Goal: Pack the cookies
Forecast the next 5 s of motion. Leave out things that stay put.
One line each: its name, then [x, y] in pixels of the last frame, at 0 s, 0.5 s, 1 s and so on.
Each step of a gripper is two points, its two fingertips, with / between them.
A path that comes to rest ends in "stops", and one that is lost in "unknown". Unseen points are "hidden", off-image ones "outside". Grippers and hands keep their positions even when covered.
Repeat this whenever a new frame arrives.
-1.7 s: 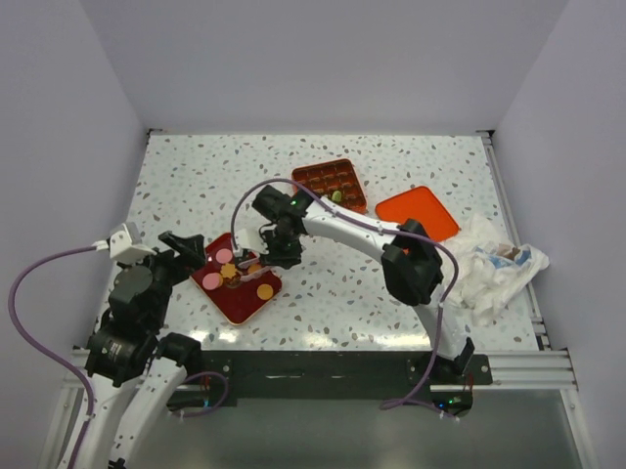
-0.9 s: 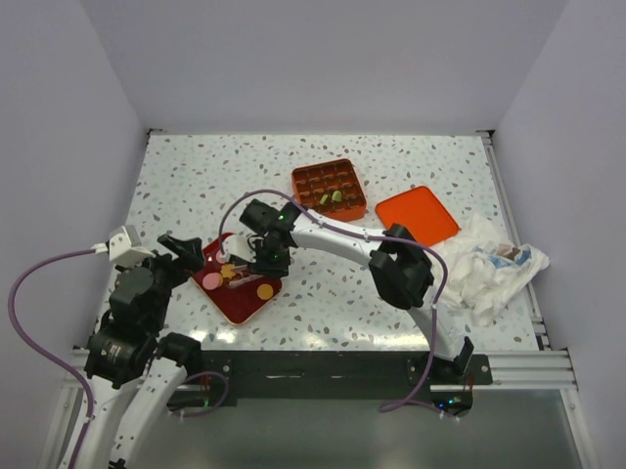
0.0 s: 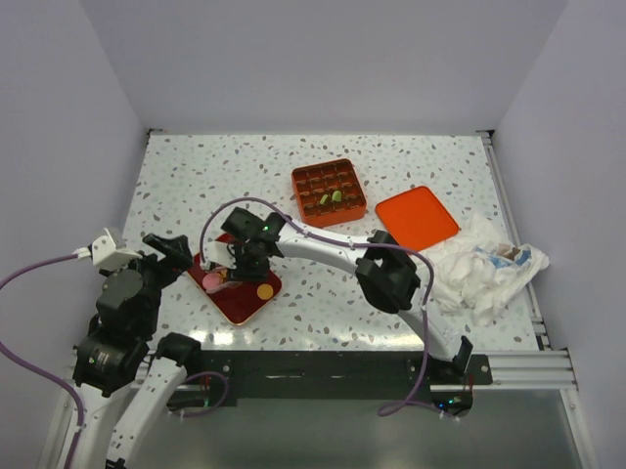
pink round cookie: [211, 281] [211, 281] [211, 281] [211, 281] [210, 281] [206, 273] [269, 213] [325, 181] [337, 182] stops
pink-tipped tongs: [236, 277] [236, 277] [236, 277] [236, 277] [236, 276] [235, 268] [297, 214] [350, 182] [360, 182] stops
robot's left gripper: [154, 253]/[183, 236] [153, 253]/[181, 236] [153, 253]/[181, 236] [153, 253]/[181, 236] [153, 253]/[181, 236] [153, 253]/[181, 236] [155, 252]/[183, 235] [169, 247]/[197, 232] stops
robot's right gripper: [252, 281]/[250, 269] [254, 281]/[253, 269] [253, 280]/[252, 268] [254, 279]/[252, 268] [253, 280]/[252, 270] [251, 274]/[250, 264] [298, 221]/[299, 211] [375, 188]/[379, 179] [371, 194]/[375, 186] stops

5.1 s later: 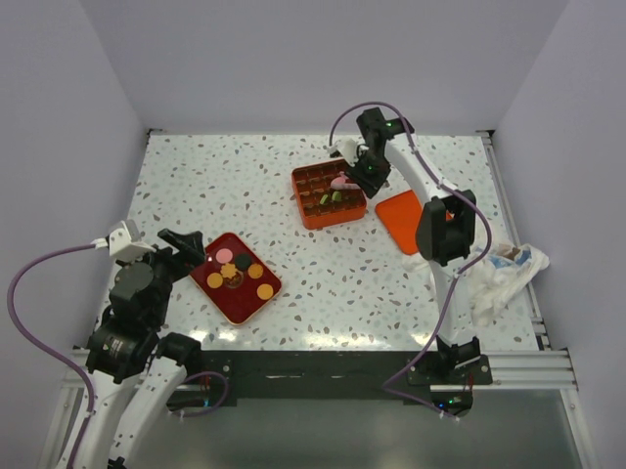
pink-tipped tongs: [359, 182] [359, 181] [359, 181] [357, 183] [356, 185] [355, 185] [350, 178] [307, 220] [261, 254] [259, 256] [264, 254]
robot's left gripper: [170, 247]/[198, 232] [170, 247]/[198, 232] [170, 247]/[198, 232] [170, 246]/[198, 232] [170, 246]/[198, 231] [170, 246]/[198, 232] [170, 246]/[198, 232] [170, 247]/[198, 233] [165, 253]/[193, 237] [161, 256]/[189, 240] [161, 258]/[188, 242]
robot's right gripper: [370, 196]/[375, 189] [370, 195]/[375, 188] [370, 195]/[374, 188] [367, 197]/[372, 189] [367, 199]/[372, 191] [366, 198]/[371, 189] [359, 192]/[364, 185] [315, 243]/[314, 236] [268, 268]/[268, 260] [277, 260]/[276, 250] [281, 258]/[280, 247]

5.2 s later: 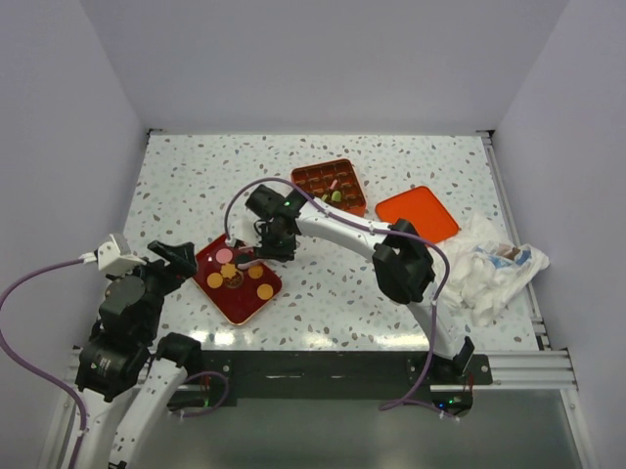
black round cookie: [243, 262] [243, 262] [243, 261] [242, 261] [242, 261] [242, 261] [242, 261] [242, 261] [251, 240] [288, 194] [322, 174]
pink-tipped tongs: [266, 253] [268, 255] [267, 256] [265, 256] [264, 257] [265, 257] [266, 258] [267, 258] [278, 238] [315, 197] [347, 181]
robot's right gripper: [283, 260]/[282, 249] [286, 263]/[285, 252] [284, 263]/[284, 251] [284, 265]/[283, 253] [283, 263]/[282, 251] [284, 263]/[283, 250] [286, 265]/[285, 253] [286, 265]/[285, 255] [290, 252]/[290, 241] [331, 209]/[334, 200] [361, 196]/[365, 188]

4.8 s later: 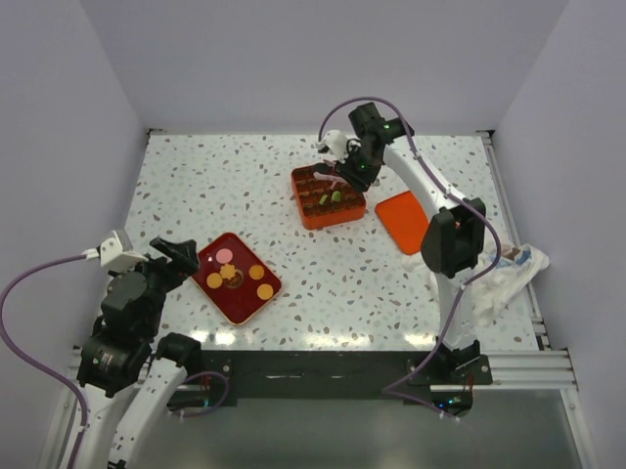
black round cookie: [321, 169] [324, 181] [325, 186] [323, 184] [321, 187] [322, 187] [321, 188] [319, 188] stops
pink-tipped tongs: [345, 177] [348, 186] [348, 191] [346, 189] [344, 190] [345, 191] [345, 191] [343, 188] stops
robot's right gripper: [356, 191]/[361, 182] [360, 200]/[364, 192] [359, 204]/[363, 196] [358, 204]/[362, 196] [356, 205]/[360, 197] [357, 204]/[361, 196] [357, 205]/[361, 195] [356, 204]/[360, 194] [355, 198]/[358, 191] stops

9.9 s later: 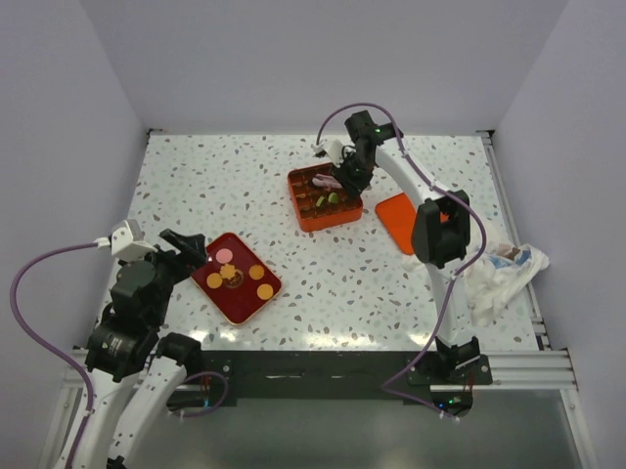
pink-tipped tongs: [342, 184] [342, 186] [342, 187] [342, 186] [341, 182] [341, 186] [339, 186] [332, 191] [299, 232] [271, 268] [259, 271]
robot's right gripper: [351, 196]/[354, 191] [351, 200]/[354, 195] [351, 200]/[354, 195] [351, 199]/[354, 194] [350, 194]/[353, 189] [351, 199]/[353, 194] [348, 202]/[352, 195] [345, 198]/[349, 192] [329, 215]/[330, 209] [288, 286]/[286, 280] [276, 274]/[275, 266]

